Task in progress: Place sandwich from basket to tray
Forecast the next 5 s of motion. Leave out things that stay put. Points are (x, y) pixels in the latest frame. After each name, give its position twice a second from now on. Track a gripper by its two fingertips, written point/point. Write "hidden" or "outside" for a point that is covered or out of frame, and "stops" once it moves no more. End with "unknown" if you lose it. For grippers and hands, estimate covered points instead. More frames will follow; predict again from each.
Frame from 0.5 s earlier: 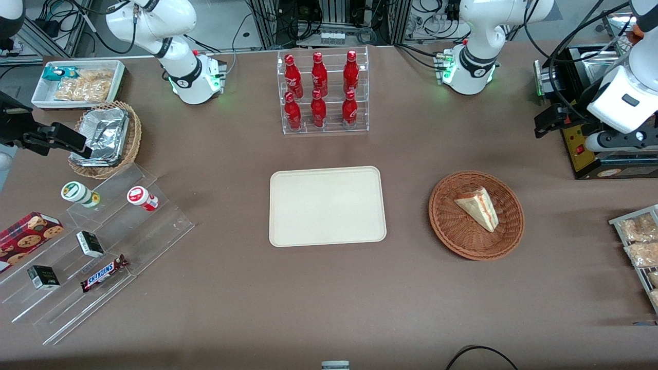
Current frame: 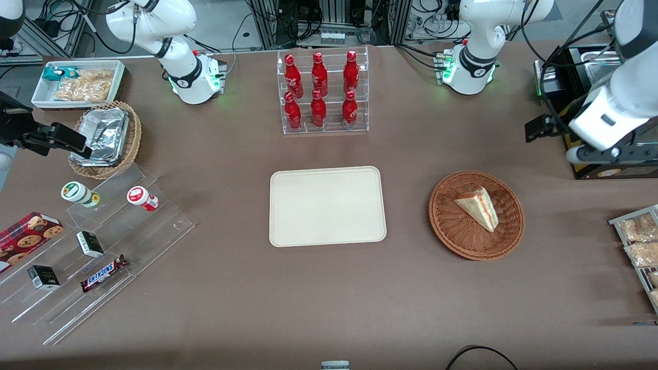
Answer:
triangular sandwich: (478, 209) (478, 209) (478, 209) (478, 209) (478, 209) (478, 209) (479, 208) (480, 208) (453, 202) (401, 205) (354, 205)
gripper: (529, 138)/(570, 137) (504, 171)/(539, 170) (487, 187)/(517, 187) (478, 194)/(503, 184) (477, 199)/(493, 180) (474, 204)/(487, 183) (471, 209)/(482, 193) (478, 204)/(482, 198) (456, 189)/(461, 187) (394, 191)/(399, 190) (349, 193)/(353, 192)

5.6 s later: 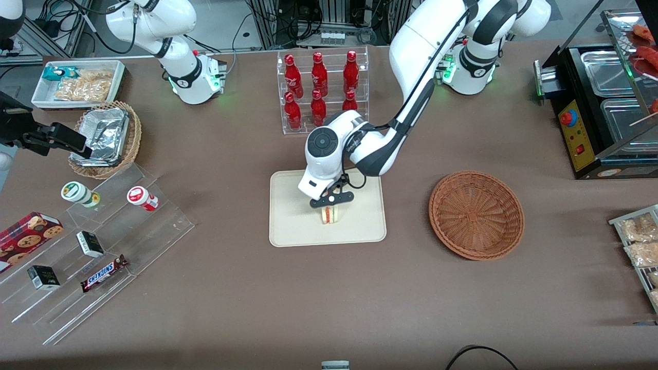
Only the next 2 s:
gripper: (327, 192)/(331, 191) (311, 196)/(335, 192) (329, 184)/(358, 175) (384, 194)/(415, 185) (444, 189)/(478, 184)

